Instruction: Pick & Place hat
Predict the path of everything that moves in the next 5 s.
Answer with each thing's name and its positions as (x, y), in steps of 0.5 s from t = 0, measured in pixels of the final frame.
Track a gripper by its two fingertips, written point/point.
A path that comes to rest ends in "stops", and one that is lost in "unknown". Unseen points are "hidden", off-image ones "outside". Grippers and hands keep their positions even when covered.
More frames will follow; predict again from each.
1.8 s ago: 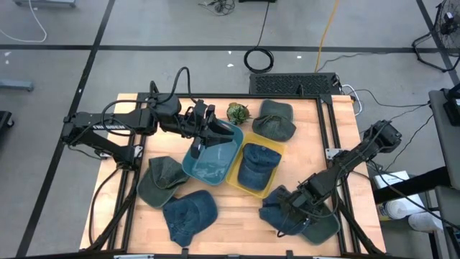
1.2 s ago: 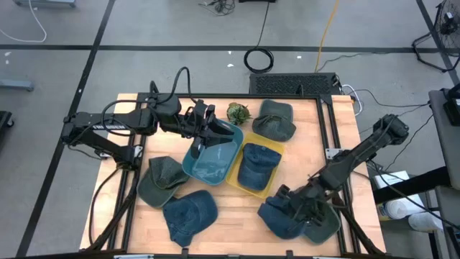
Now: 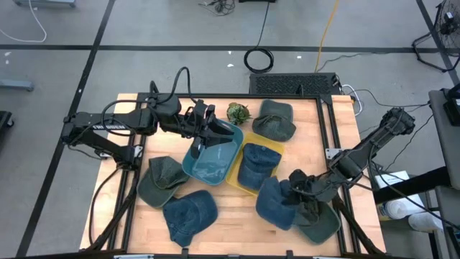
blue denim cap: (278, 204) (278, 189) (273, 175) (264, 164) (258, 157) (256, 160) (255, 163) (254, 165) stops
robot's right gripper: (283, 203)/(283, 203) (282, 188)/(282, 188) (277, 176)/(277, 176) (267, 165)/(267, 165) (261, 160)/(261, 160) (258, 162)/(258, 162) (255, 165)/(255, 165) (254, 168)/(254, 168) (254, 170)/(254, 170) stops

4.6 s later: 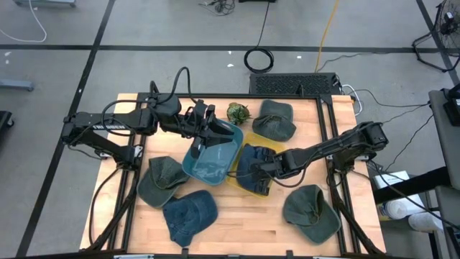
robot's left gripper: (234, 134)/(232, 140) (234, 134)/(232, 140) (234, 134)/(232, 140) (234, 134)/(232, 140) (234, 134)/(232, 140) (234, 134)/(232, 140) (234, 134)/(232, 140) (234, 135)/(232, 140) (224, 159)/(221, 162) (219, 172)/(217, 173) (211, 196)/(209, 197)
robot's right gripper: (255, 173)/(255, 173) (254, 173)/(254, 173) (254, 173)/(255, 173) (254, 177)/(255, 169) (256, 175)/(257, 166) (256, 166)/(257, 157) (255, 156)/(254, 145) (264, 139)/(263, 128) (261, 137)/(262, 126) (262, 140)/(261, 129) (262, 145)/(260, 133)

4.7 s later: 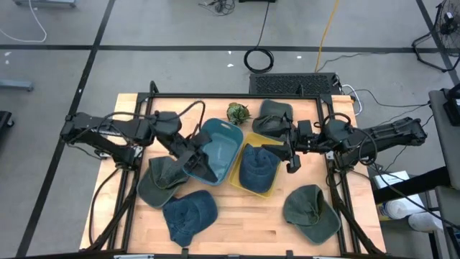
robot's left gripper: (217, 182)/(215, 182) (207, 205)/(208, 203) (185, 219)/(196, 217) (173, 223)/(185, 220) (175, 229)/(188, 228) (189, 222)/(201, 219) (182, 216)/(194, 215) (186, 217)/(198, 216) (187, 218)/(197, 218) (192, 216)/(193, 217) (193, 220)/(193, 220)

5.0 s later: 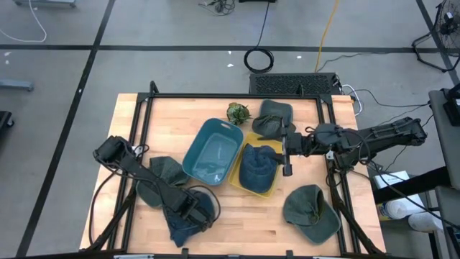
blue denim cap: (188, 217) (185, 209) (182, 201) (195, 189) (209, 179) (226, 171) (228, 168) stops
robot's left gripper: (193, 220)/(193, 220) (190, 221)/(190, 221) (176, 211)/(176, 211) (184, 199)/(184, 199) (197, 179)/(197, 179) (209, 173)/(209, 173) (213, 160)/(213, 160) (214, 153)/(214, 153) (212, 160)/(212, 160) stops
robot's right gripper: (258, 152)/(258, 140) (261, 165)/(257, 148) (264, 165)/(260, 148) (266, 151)/(264, 134) (266, 150)/(265, 133) (265, 149)/(265, 133) (257, 146)/(257, 128) (248, 158)/(246, 140) (234, 163)/(233, 146) (235, 167)/(233, 156) (232, 165)/(232, 164)

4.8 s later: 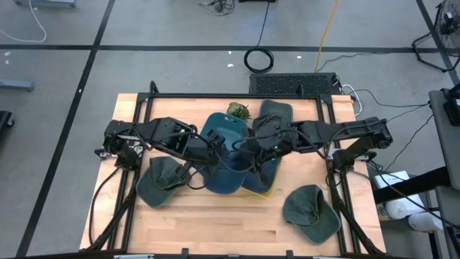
blue denim cap: (227, 168) (230, 163) (234, 157) (243, 147) (252, 145) (257, 152) (258, 157) (259, 162) (259, 166) stops
robot's left gripper: (212, 162)/(212, 162) (215, 157)/(213, 160) (213, 150)/(208, 162) (204, 136)/(203, 154) (217, 130)/(216, 149) (222, 134)/(222, 150) (217, 131)/(218, 147) stops
robot's right gripper: (232, 167)/(231, 162) (234, 165)/(234, 165) (240, 160)/(240, 159) (255, 148)/(255, 148) (266, 146)/(266, 146) (270, 153)/(270, 153) (268, 158)/(268, 158) (268, 165)/(268, 165) (267, 169)/(267, 169) (264, 172)/(264, 172) (263, 173)/(263, 173)

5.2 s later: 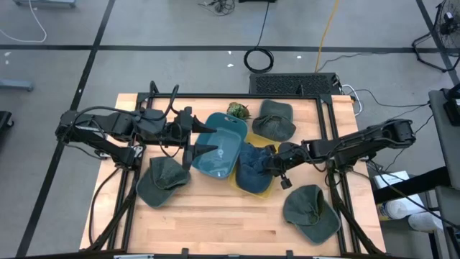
robot's right gripper: (263, 174)/(263, 174) (263, 174)/(263, 173) (267, 177)/(264, 167) (269, 176)/(265, 163) (273, 172)/(269, 158) (278, 157)/(274, 143) (284, 149)/(285, 139) (289, 165)/(291, 158) (290, 190)/(292, 186) (292, 204)/(289, 205) (295, 219)/(295, 216)

